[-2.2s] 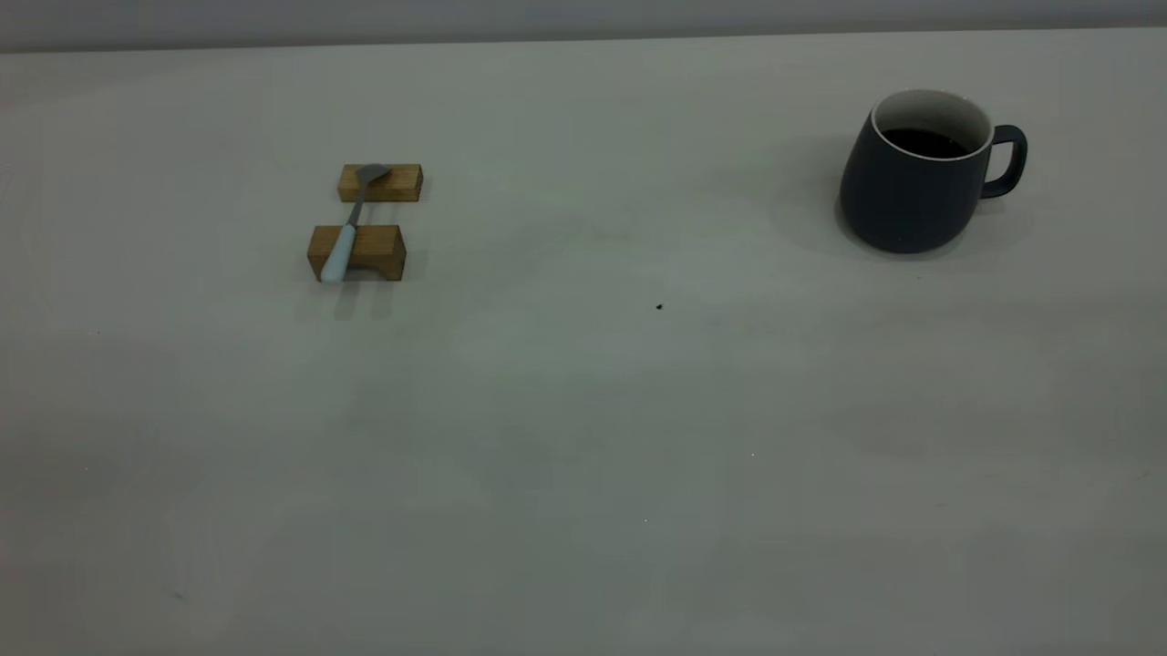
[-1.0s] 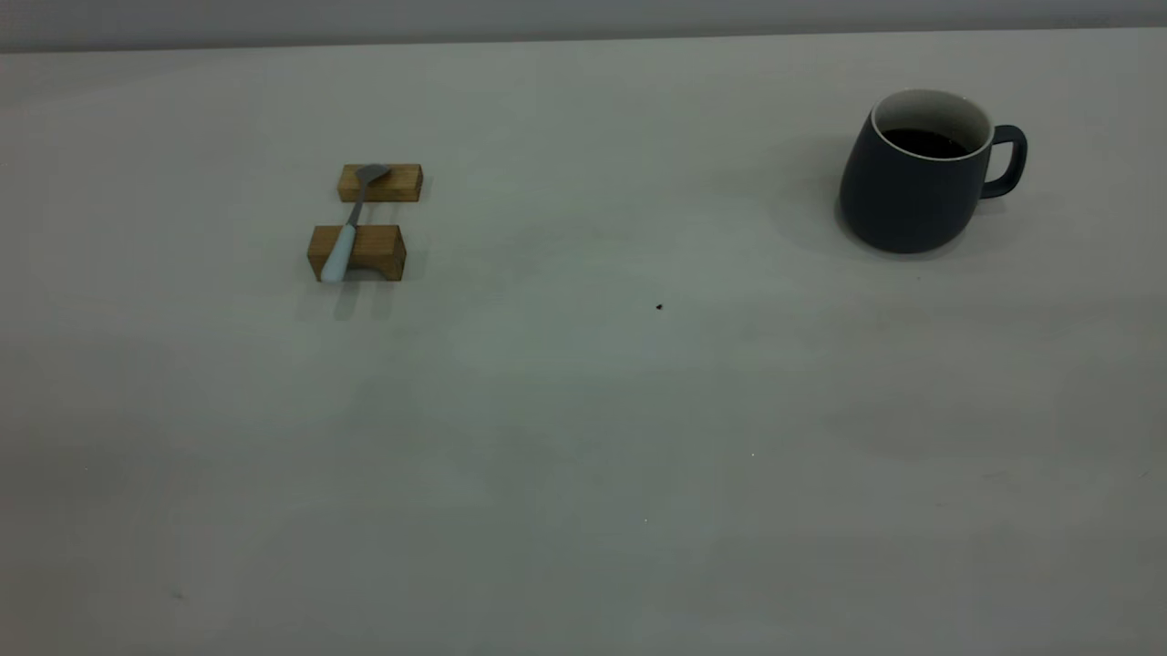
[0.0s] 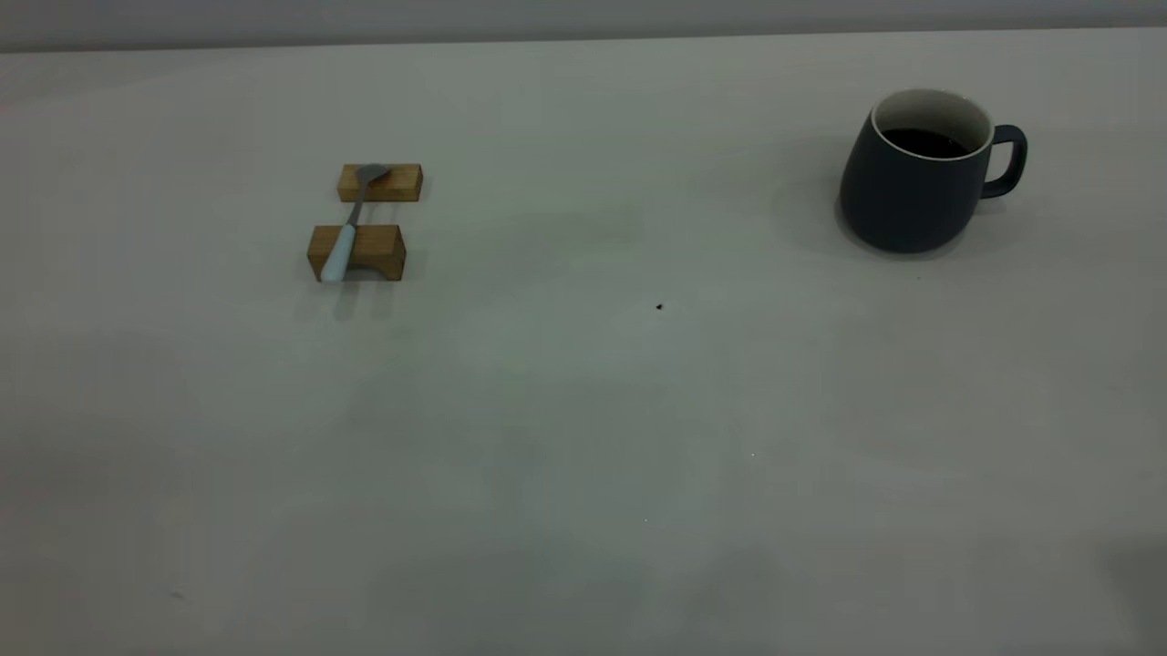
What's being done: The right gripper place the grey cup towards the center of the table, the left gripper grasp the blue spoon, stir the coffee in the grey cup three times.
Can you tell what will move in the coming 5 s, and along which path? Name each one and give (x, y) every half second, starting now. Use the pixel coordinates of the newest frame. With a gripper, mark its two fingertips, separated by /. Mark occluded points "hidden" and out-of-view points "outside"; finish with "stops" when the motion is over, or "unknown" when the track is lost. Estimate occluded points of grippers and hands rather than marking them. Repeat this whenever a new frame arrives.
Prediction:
grey cup: (921, 171) (921, 171) (921, 171) (921, 171) (921, 171) (903, 164) (881, 156) (877, 153) (834, 157) (789, 161) (758, 163)
robot's right gripper: outside outside (1033, 99)/(1087, 47) (1037, 143)/(1066, 79) (1002, 168)/(1009, 100) (978, 175)/(975, 107) (953, 170)/(949, 101) (955, 147)/(953, 79) (923, 139)/(923, 70) (857, 163)/(855, 95) (845, 154)/(845, 85)

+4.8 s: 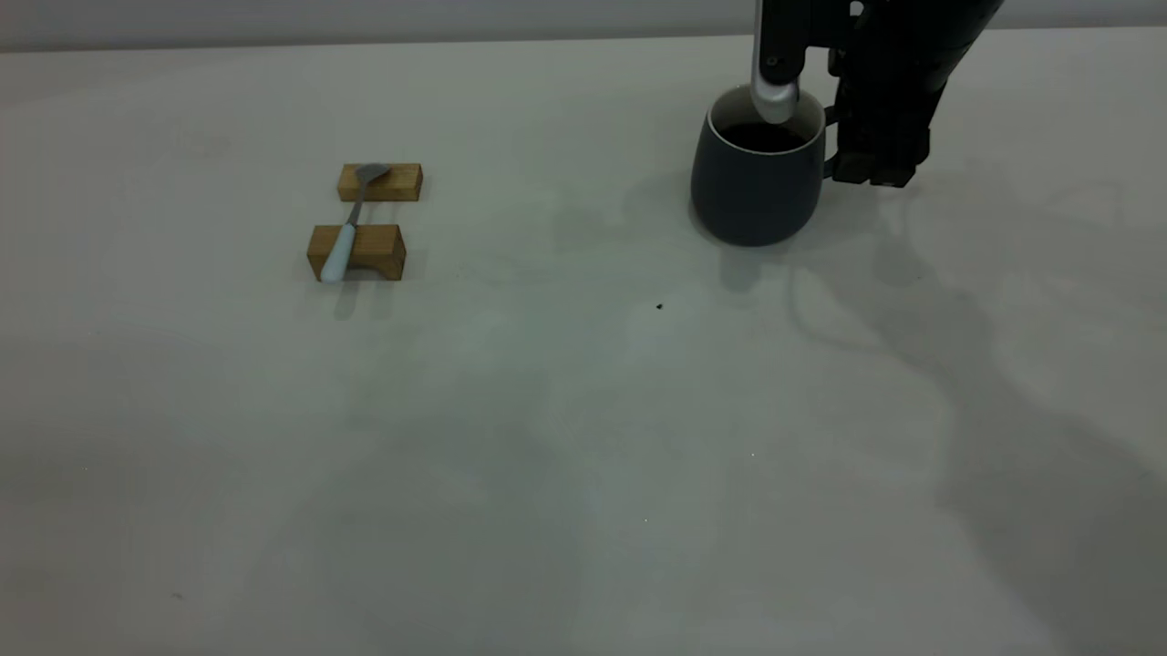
grey cup: (762, 164) (751, 161) (743, 155) (739, 147) (732, 133) (731, 131) (731, 131) (731, 131) (708, 140) (667, 160) (624, 183)
robot's right gripper: (847, 175)/(846, 107) (828, 138)/(827, 68) (817, 162)/(816, 93) (832, 149)/(832, 122) (836, 172)/(838, 138) (789, 203)/(831, 162) (729, 177)/(796, 174) (728, 171)/(788, 172) (748, 174)/(768, 170) (648, 229)/(666, 220) (610, 223)/(647, 199)

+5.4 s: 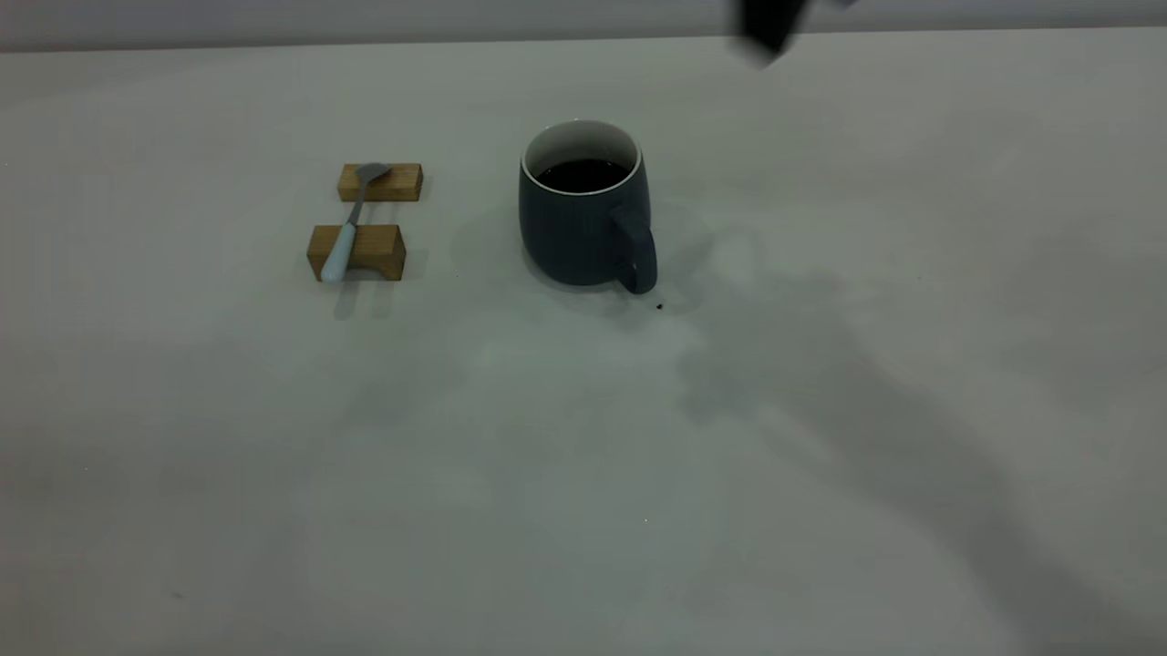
robot's left gripper: outside outside outside outside outside outside outside outside outside (41, 69)/(153, 58) (229, 210)/(321, 204)
robot's right gripper: (752, 45)/outside outside outside outside outside stops

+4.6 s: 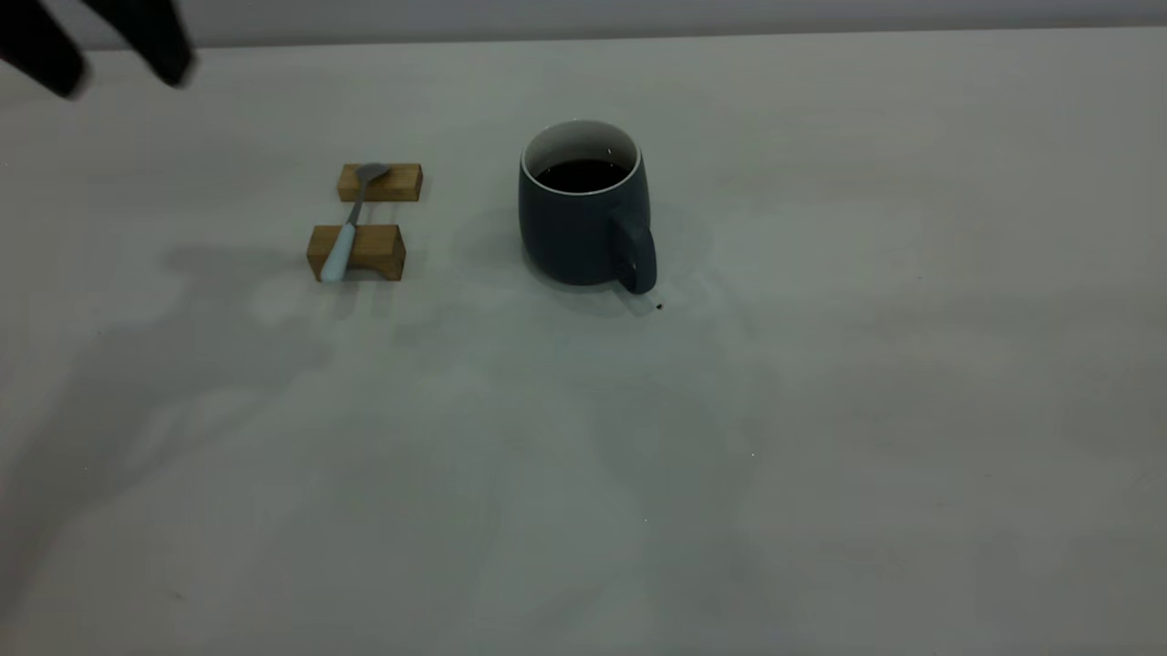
blue-handled spoon: (352, 224) (352, 224) (352, 224) (353, 213) (358, 160) hidden hidden hidden (616, 76) (607, 114) (598, 152)
robot's left gripper: (73, 82)/(183, 72) (236, 223)/(327, 218) (291, 268)/(371, 263) (329, 276)/(376, 272) (341, 237)/(362, 234) outside outside outside (661, 30)/(664, 17) (644, 96)/(651, 78) (639, 108)/(644, 95)

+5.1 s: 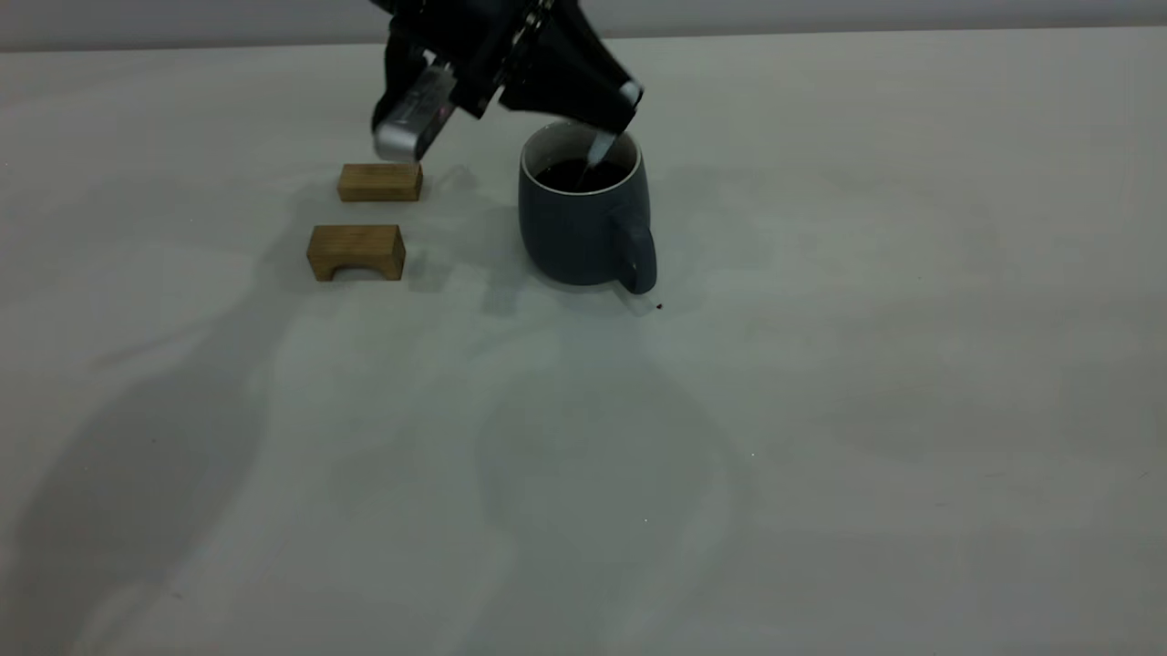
blue-handled spoon: (596, 159) (610, 136) (587, 168) (596, 155) (596, 157) stops
robot's left gripper: (627, 126)/(633, 113) (642, 101)/(651, 83) (615, 139)/(621, 126) (626, 121)/(636, 102) (628, 118)/(636, 101) (630, 115)/(634, 103) (622, 121)/(633, 94) (508, 68)/(545, 18) outside outside outside

